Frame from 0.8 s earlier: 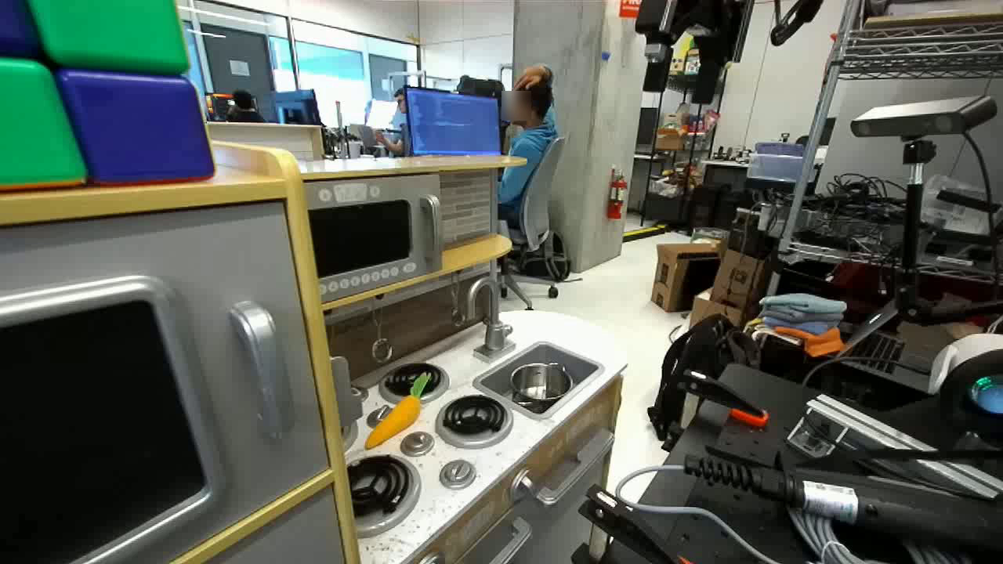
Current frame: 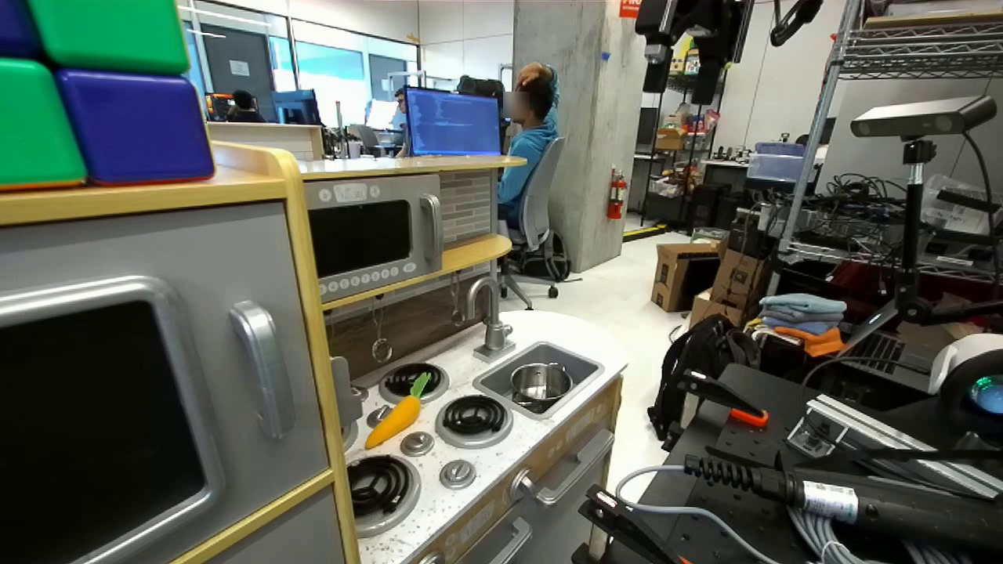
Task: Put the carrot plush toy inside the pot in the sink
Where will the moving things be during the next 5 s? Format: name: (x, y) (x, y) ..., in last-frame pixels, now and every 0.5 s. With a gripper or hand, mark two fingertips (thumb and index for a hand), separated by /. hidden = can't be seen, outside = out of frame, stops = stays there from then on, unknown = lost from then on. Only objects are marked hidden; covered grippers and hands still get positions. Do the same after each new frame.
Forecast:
orange carrot plush toy: (398, 415) (398, 415) (398, 415) (398, 415) (398, 415) (398, 415) (398, 415) (398, 415) (400, 410) (450, 374) (521, 361)
human hand: outside outside outside outside outside (922, 342)/(909, 356) (890, 363)/(869, 379) (871, 374)/(847, 390) (899, 342)/(878, 360) (943, 288)/(925, 307) (945, 272)/(928, 293)
gripper: (701, 104)/(657, 95) (665, 188)/(606, 187) (629, 284)/(567, 286) (610, 303)/(550, 304) (586, 325)/(526, 315) (516, 383)/(466, 362) (462, 406)/(420, 382) (432, 417)/(395, 390) (411, 416)/(391, 401) (440, 379)/(436, 376) (542, 358)/(539, 355)

